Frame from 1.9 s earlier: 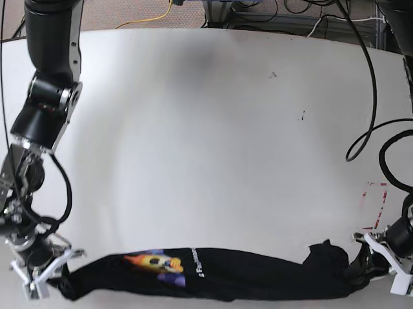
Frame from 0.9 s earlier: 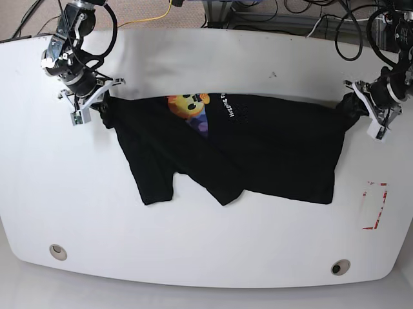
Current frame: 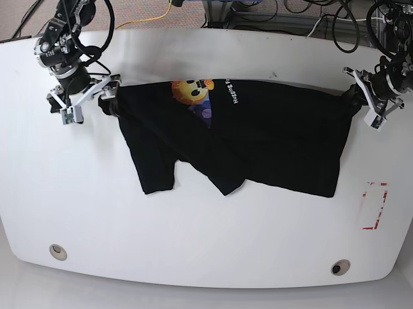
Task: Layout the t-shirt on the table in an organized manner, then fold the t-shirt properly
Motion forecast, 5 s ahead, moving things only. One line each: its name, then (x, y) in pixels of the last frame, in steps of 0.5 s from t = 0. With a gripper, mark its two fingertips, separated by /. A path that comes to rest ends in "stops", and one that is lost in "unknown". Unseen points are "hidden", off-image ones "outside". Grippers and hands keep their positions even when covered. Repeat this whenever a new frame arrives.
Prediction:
black printed t-shirt: (232, 132) (232, 131) (231, 130) (231, 130) (231, 130) (231, 130) (229, 133) (219, 149) (215, 190) (228, 251) (232, 275)
robot's left gripper: (349, 107)/(349, 106) (349, 103)/(348, 103) (344, 105)/(344, 104) (342, 104)/(342, 103) (338, 101)/(337, 101) (338, 102)/(338, 101) (339, 108)/(339, 108) (340, 157)/(340, 157) (355, 220)/(355, 220) outside outside
robot's right gripper: (116, 116)/(84, 121) (163, 134)/(130, 146) (201, 104)/(173, 130) (189, 103)/(168, 125) (185, 119)/(169, 134) (179, 134)/(171, 141) (156, 155)/(154, 156) (109, 184)/(107, 184) (79, 218)/(78, 218) (37, 304)/(35, 304) (10, 296)/(8, 296)

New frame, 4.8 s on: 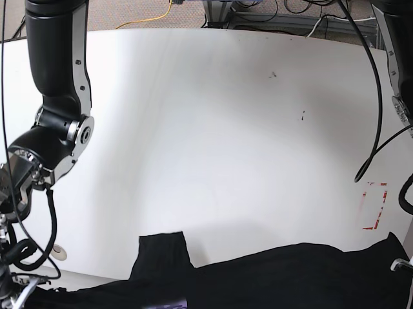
black printed t-shirt: (236, 293) (226, 248) (203, 173) (211, 153) (213, 146) (216, 142) (219, 133) stops
robot's left gripper: outside (369, 299)/(368, 298) (334, 174)/(333, 174) (334, 123)/(333, 123) (343, 113)/(342, 113) (344, 100)/(343, 100) (354, 87)/(346, 82) (389, 105)/(367, 93) (402, 134)/(379, 123) (379, 122)/(356, 106) (372, 111)/(351, 97)
robot's right gripper: outside (35, 227)/(33, 227) (90, 132)/(88, 133) (102, 101)/(100, 101) (102, 90)/(101, 91) (102, 86)/(101, 87) stops

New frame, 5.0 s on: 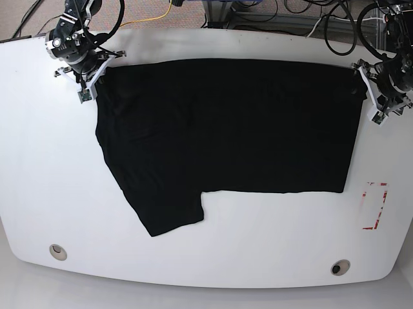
robot's left gripper: (372, 111)/(351, 97) (358, 106)/(345, 97) (362, 120)/(361, 119) (364, 141)/(355, 133) (370, 148)/(351, 131) (380, 161)/(359, 145) (378, 140)/(356, 127) (373, 124)/(351, 111) (376, 113)/(354, 102) (363, 104)/(343, 94) (344, 99)/(341, 98)
robot's right gripper: (103, 84)/(102, 84) (103, 84)/(102, 84) (103, 84)/(102, 84) (104, 84)/(102, 84) (102, 91)/(98, 92) (113, 80)/(84, 88) (113, 94)/(85, 99) (107, 91)/(80, 93) (109, 90)/(83, 92) (107, 91)/(86, 92) (99, 89)/(97, 89)

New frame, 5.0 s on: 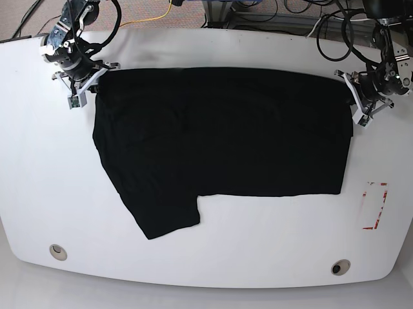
black printed t-shirt: (215, 138) (210, 113) (208, 106) (208, 108) (208, 108) (208, 108) (208, 107) (208, 107) (208, 107) (211, 107) (213, 107)
robot's left gripper: (344, 99)/(341, 98) (340, 68)/(337, 67) (345, 64)/(343, 62) (366, 83)/(350, 70) (372, 92)/(356, 79) (390, 131)/(372, 119) (369, 176)/(350, 165) (341, 184)/(323, 173) (336, 179)/(318, 169) (336, 178)/(319, 168) (342, 176)/(324, 169)
robot's right gripper: (99, 89)/(97, 89) (92, 70)/(90, 70) (86, 60)/(84, 61) (86, 60)/(84, 60) (89, 57)/(68, 60) (86, 75)/(51, 80) (95, 129)/(59, 134) (101, 170)/(69, 171) (112, 169)/(84, 165) (138, 165)/(109, 166) (125, 163)/(120, 163)

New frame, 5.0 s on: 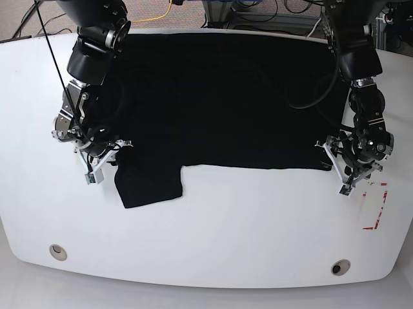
black printed t-shirt: (213, 107) (213, 107) (213, 107) (212, 107) (213, 108) (213, 108) (213, 108) (213, 110) (213, 111) (214, 117) (216, 113)
robot's left gripper: (342, 176)/(324, 169) (348, 171)/(330, 167) (341, 168)/(324, 166) (335, 169)/(318, 164) (333, 177)/(315, 173) (332, 173)/(314, 172) (333, 173)/(316, 173) (317, 175)/(311, 174) (316, 174)/(315, 174) (325, 185)/(324, 185) (326, 180)/(325, 179)
robot's right gripper: (125, 163)/(120, 163) (125, 163)/(122, 163) (125, 162)/(122, 162) (125, 162)/(122, 162) (125, 162)/(122, 163) (125, 162)/(122, 163) (125, 162)/(122, 163) (126, 162)/(122, 163) (123, 163)/(121, 163) (112, 177)/(110, 177) (97, 172)/(95, 172)

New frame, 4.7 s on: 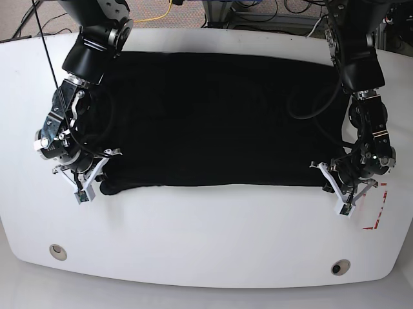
black printed t-shirt: (215, 120) (216, 109) (219, 101) (222, 95) (223, 95) stops
robot's left gripper: (327, 190)/(326, 190) (326, 174)/(325, 174) (331, 148)/(331, 148) (336, 136)/(334, 134) (345, 143)/(324, 127) (346, 152)/(325, 136) stops
robot's right gripper: (107, 177)/(105, 178) (97, 162)/(94, 163) (106, 122)/(104, 123) (122, 102)/(97, 110) (125, 124)/(91, 134) (144, 143)/(114, 148) (152, 141)/(128, 145) (156, 143)/(154, 144) (170, 124)/(168, 125) (172, 92)/(171, 93) (179, 78)/(162, 90)

